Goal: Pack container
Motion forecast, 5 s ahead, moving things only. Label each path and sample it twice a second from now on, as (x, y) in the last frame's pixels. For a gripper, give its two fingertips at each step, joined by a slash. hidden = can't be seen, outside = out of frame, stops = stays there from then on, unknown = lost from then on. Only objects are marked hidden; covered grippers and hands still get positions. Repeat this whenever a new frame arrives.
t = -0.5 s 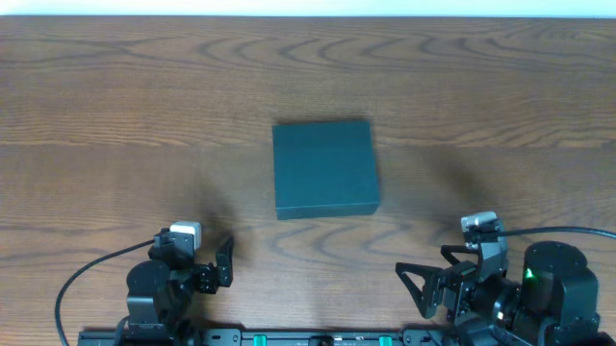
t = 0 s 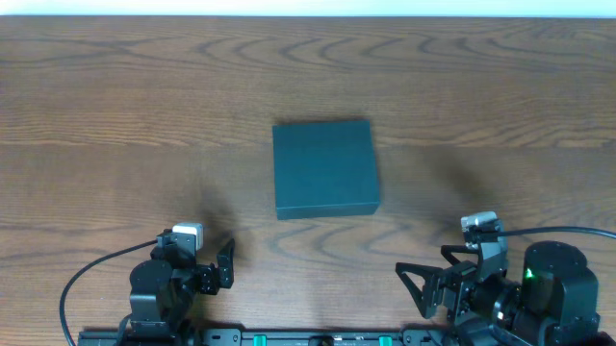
right gripper: (397, 265)/(442, 249) (396, 254)/(443, 239) (396, 243)/(445, 229) (392, 236)/(440, 226) stops

